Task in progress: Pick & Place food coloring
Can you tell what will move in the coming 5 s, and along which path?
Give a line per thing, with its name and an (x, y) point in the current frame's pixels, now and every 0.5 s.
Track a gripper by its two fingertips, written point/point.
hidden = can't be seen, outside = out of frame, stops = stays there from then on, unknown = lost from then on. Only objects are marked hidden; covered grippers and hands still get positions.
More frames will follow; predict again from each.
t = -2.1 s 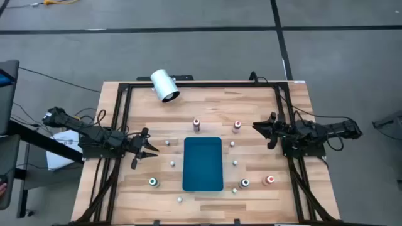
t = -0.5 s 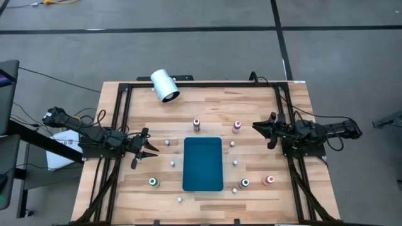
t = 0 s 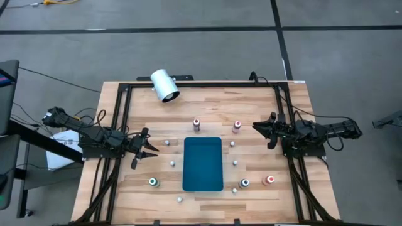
robot's right gripper: (252, 126)/(253, 124) (252, 126)/(253, 124) (253, 126)/(253, 124) (257, 116)/(257, 114) (265, 105)/(266, 102) (256, 109)/(257, 106) (246, 113)/(247, 110) (246, 115)/(247, 112) (244, 120)/(248, 112) (242, 129)/(246, 119) (239, 131)/(242, 121)

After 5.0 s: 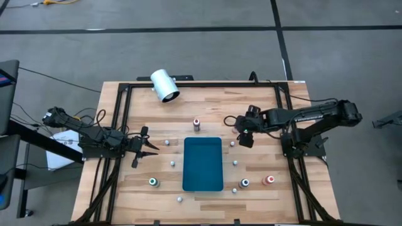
pink food coloring bottle: (236, 127) (236, 127) (236, 127) (236, 127) hidden (232, 125) (228, 133) (226, 139) (222, 136) (217, 136) (215, 141)
robot's right gripper: (239, 131)/(242, 121) (237, 127)/(240, 117) (235, 129)/(238, 119) (236, 130)/(238, 121) (236, 127)/(237, 123) (234, 126)/(235, 122) (231, 133)/(229, 130) (230, 139)/(228, 135) (227, 137)/(227, 132) (219, 137)/(219, 133) (216, 144)/(217, 139)

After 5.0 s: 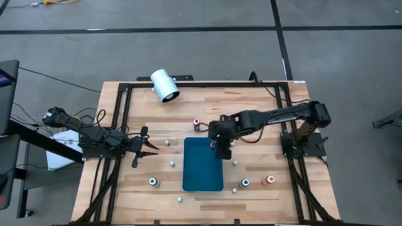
robot's left gripper: (160, 150)/(159, 154) (160, 150)/(159, 154) (159, 150)/(158, 154) (159, 151)/(158, 154) (159, 151)/(158, 154) (159, 151)/(158, 154) (159, 151)/(158, 154) (159, 148)/(158, 152) (157, 134)/(157, 138) (154, 130)/(154, 133) (158, 128)/(158, 131)
robot's right gripper: (216, 144)/(217, 139) (214, 149)/(215, 145) (215, 148)/(216, 143) (216, 148)/(217, 143) (217, 149)/(218, 142) (217, 149)/(218, 140) (221, 144)/(222, 134) (229, 136)/(231, 125) (238, 129)/(241, 119) (247, 125)/(250, 116) (252, 125)/(254, 116)

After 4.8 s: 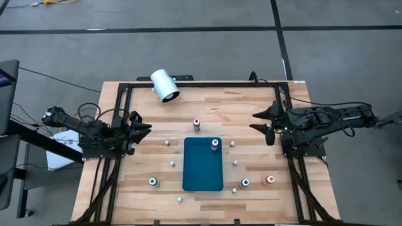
robot's left gripper: (152, 127)/(152, 130) (170, 123)/(170, 127) (186, 119)/(187, 122) (192, 118)/(193, 121) (192, 121)/(193, 123) (192, 117)/(194, 123) (197, 119)/(199, 125) (195, 116)/(197, 123) (192, 116)/(195, 123) (192, 118)/(195, 125) (193, 120)/(195, 126)

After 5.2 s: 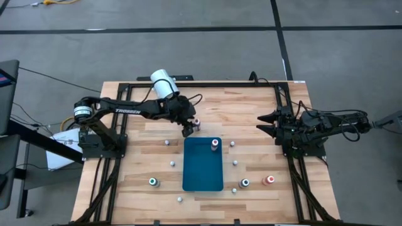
dark red food coloring bottle: (197, 125) (197, 125) (197, 125) (197, 125) (197, 122) (198, 117) (199, 131) (197, 145) (200, 143) (203, 142) (204, 141)
robot's left gripper: (194, 119)/(197, 125) (195, 120)/(197, 126) (197, 119)/(199, 126) (197, 120)/(199, 124) (199, 117)/(200, 121) (198, 113)/(200, 116) (201, 126)/(202, 131) (198, 141)/(199, 146) (205, 139)/(206, 144) stops

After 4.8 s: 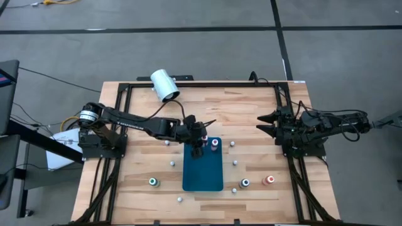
robot's left gripper: (205, 136)/(206, 140) (205, 138)/(207, 143) (207, 140)/(208, 144) (206, 139)/(207, 143) (207, 140)/(208, 145) (207, 141)/(208, 146) (207, 138)/(209, 146) (203, 133)/(205, 142) (202, 127)/(204, 136) (180, 119)/(183, 128) (172, 127)/(175, 135)
robot's right gripper: (256, 126)/(257, 119) (256, 126)/(257, 119) (256, 125)/(257, 118) (256, 125)/(257, 118) (256, 125)/(257, 118) (256, 125)/(257, 118) (256, 125)/(257, 118) (256, 125)/(257, 118) (256, 126)/(257, 119) (256, 126)/(257, 119) (257, 134)/(256, 127)

